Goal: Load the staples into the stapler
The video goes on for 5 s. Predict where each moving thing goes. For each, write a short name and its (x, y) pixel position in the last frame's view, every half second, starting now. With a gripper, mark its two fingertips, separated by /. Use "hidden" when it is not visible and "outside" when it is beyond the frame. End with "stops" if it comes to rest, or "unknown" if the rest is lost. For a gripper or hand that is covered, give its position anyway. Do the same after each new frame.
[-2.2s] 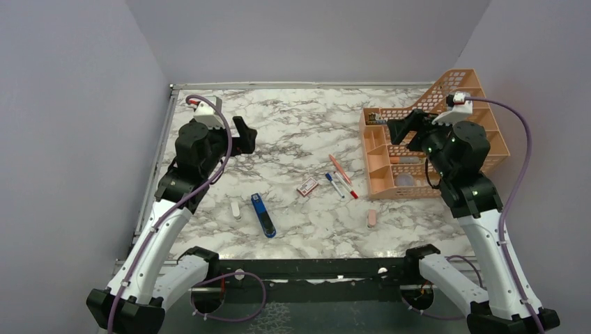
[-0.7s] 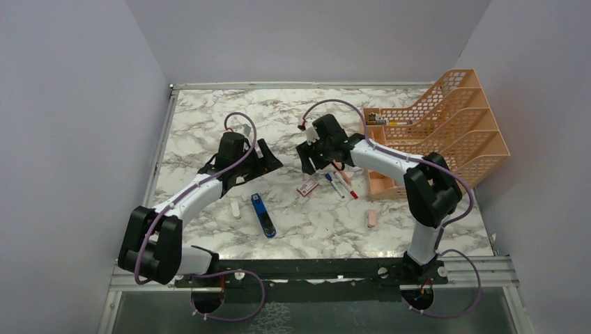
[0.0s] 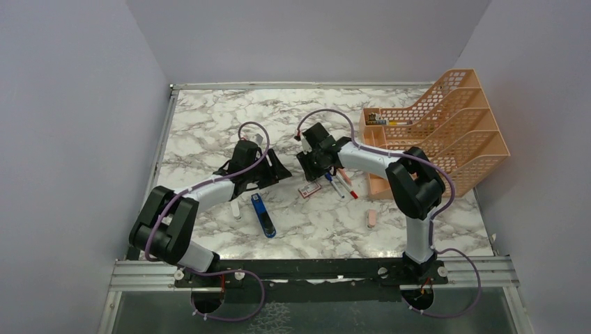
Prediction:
red and white staple box sleeve: (310, 189) (311, 194) (312, 197) (312, 197) (305, 185) (298, 170) stops
robot's left gripper: (280, 179)/(291, 174) (283, 183)/(295, 178) (282, 185)/(292, 180) (282, 182)/(291, 176) (280, 182)/(288, 176) (275, 167)/(283, 159) (285, 163)/(289, 158) (293, 166)/(296, 163) stops
robot's right gripper: (307, 179)/(314, 175) (316, 189)/(318, 188) (308, 191)/(319, 178) (307, 206)/(313, 194) (307, 196)/(311, 189) (299, 173)/(303, 166) stops

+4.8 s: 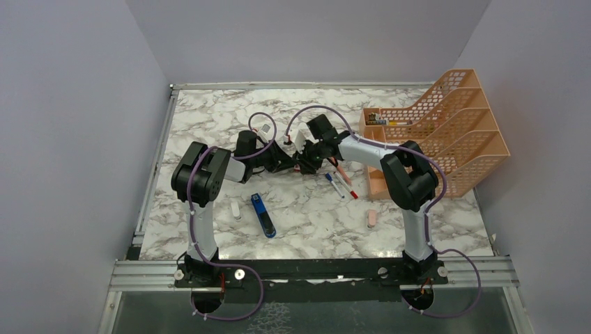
red and white staple box sleeve: (299, 166) (299, 166) (299, 165) (298, 164) (298, 164) (298, 164) (298, 164) (296, 162) (288, 158) (280, 156) (279, 155)
robot's left gripper: (295, 163)/(297, 161) (295, 162)/(297, 161) (295, 162)/(296, 161) (290, 160)/(292, 158) (290, 160)/(292, 159) (290, 160)/(291, 159) (291, 160)/(291, 159) (291, 159)/(291, 159) (279, 154)/(279, 154) (271, 153)/(271, 153) (246, 145)/(259, 137)
robot's right gripper: (302, 171)/(305, 164) (300, 170)/(302, 163) (296, 168)/(299, 160) (294, 164)/(300, 152) (306, 159)/(318, 155) (309, 162)/(318, 161) (316, 162)/(320, 161) (318, 161)/(318, 161) (321, 149)/(321, 149) (321, 149)/(324, 149) (324, 141)/(333, 140)

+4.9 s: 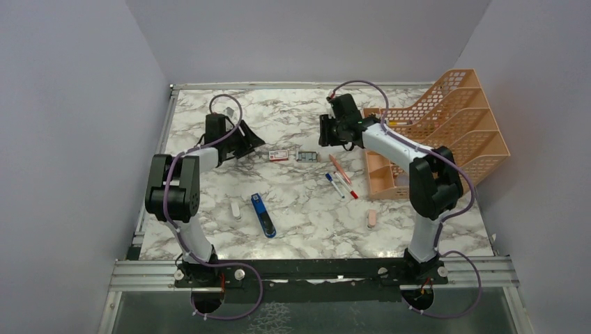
blue and black stapler: (263, 215) (263, 215) (263, 215) (263, 215) (268, 213) (275, 212) (282, 210) (284, 209) (284, 209) (284, 207) (284, 203)
robot's left gripper: (254, 148)/(263, 141) (216, 140)/(240, 132) (205, 159)/(230, 150) (203, 163)/(227, 151) (204, 169)/(227, 156) (235, 177)/(248, 169) (263, 195)/(271, 191) (273, 206)/(278, 203) (278, 207)/(281, 205) stops
robot's right gripper: (321, 142)/(330, 141) (324, 157)/(341, 154) (291, 198)/(308, 190) (264, 226)/(279, 217) (264, 218)/(271, 215) (280, 213)/(290, 210) (282, 214)/(297, 208) (284, 221)/(293, 217) (283, 221)/(293, 217) (285, 219)/(292, 216) (283, 202)/(290, 200)

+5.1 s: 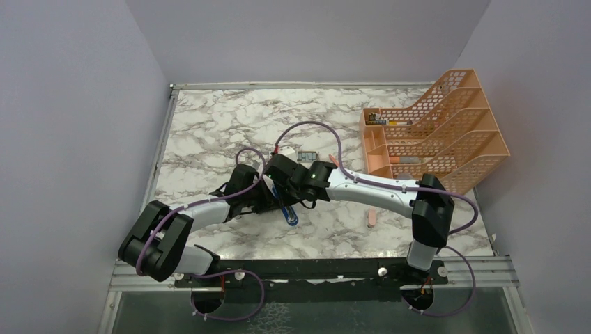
blue and black stapler: (284, 203) (284, 198) (280, 190) (275, 181) (275, 179) (274, 178) (274, 178) (274, 178) (274, 178) (272, 175) (267, 169)
robot's left gripper: (280, 205)/(281, 205) (280, 200)/(281, 200) (278, 197)/(279, 197) (276, 196)/(277, 196) (275, 197)/(275, 196) (271, 198)/(273, 196) (265, 201)/(269, 198) (261, 185)/(271, 179) (262, 177)/(270, 173) (263, 170)/(267, 168) (258, 168)/(264, 164)
robot's right gripper: (282, 198)/(289, 196) (278, 181)/(284, 179) (270, 168)/(276, 166) (260, 155)/(266, 153) (253, 151)/(262, 149) (250, 156)/(264, 152) (251, 147)/(268, 143) (278, 166)/(294, 161) (282, 201)/(293, 198) (284, 204)/(289, 202) (279, 198)/(285, 197)

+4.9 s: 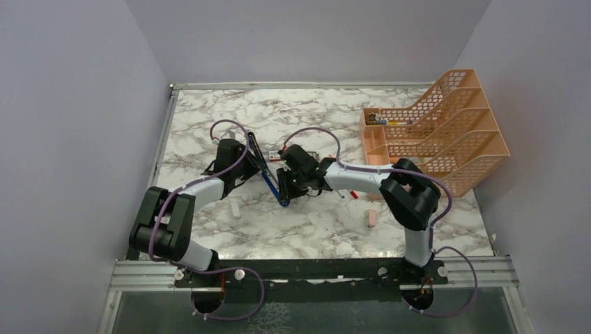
robot's left gripper: (258, 167)/(263, 163) (248, 169)/(259, 162) (203, 137)/(225, 127) (193, 138)/(218, 128) (193, 139)/(218, 129) (217, 151)/(239, 143) (254, 156)/(271, 152) (267, 161)/(284, 158) (272, 171)/(287, 167) (282, 185)/(294, 182) (287, 209)/(294, 207)
robot's right gripper: (280, 199)/(285, 198) (276, 191)/(287, 188) (245, 214)/(260, 205) (225, 215)/(241, 206) (237, 212)/(241, 209) (268, 212)/(272, 210) (310, 196)/(315, 195) (310, 207)/(323, 203) (313, 211)/(326, 208) (312, 212)/(321, 210) (313, 215)/(318, 214)

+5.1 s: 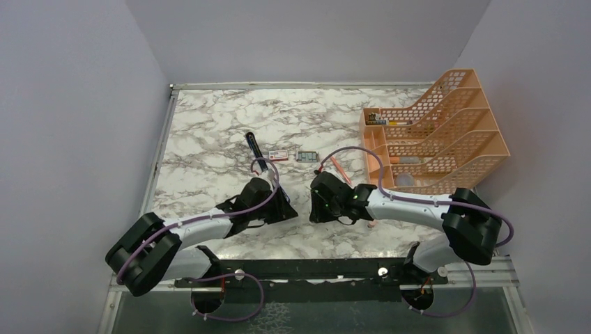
robot's left gripper: (290, 215)/(297, 213) (304, 221)/(308, 221) (308, 220)/(310, 220) (312, 217)/(312, 217) (311, 218)/(311, 218) (311, 217)/(311, 217) (308, 217)/(311, 217) (285, 178)/(301, 177) (250, 154)/(278, 151) (245, 155)/(273, 152) (237, 159)/(266, 156)
robot's right gripper: (312, 217)/(317, 217) (310, 221)/(314, 221) (311, 220)/(315, 220) (317, 217)/(321, 217) (320, 204)/(324, 204) (316, 188)/(322, 188) (318, 191)/(332, 190) (321, 197)/(337, 197) (310, 213)/(328, 211) (311, 215)/(321, 214) (306, 207)/(313, 207)

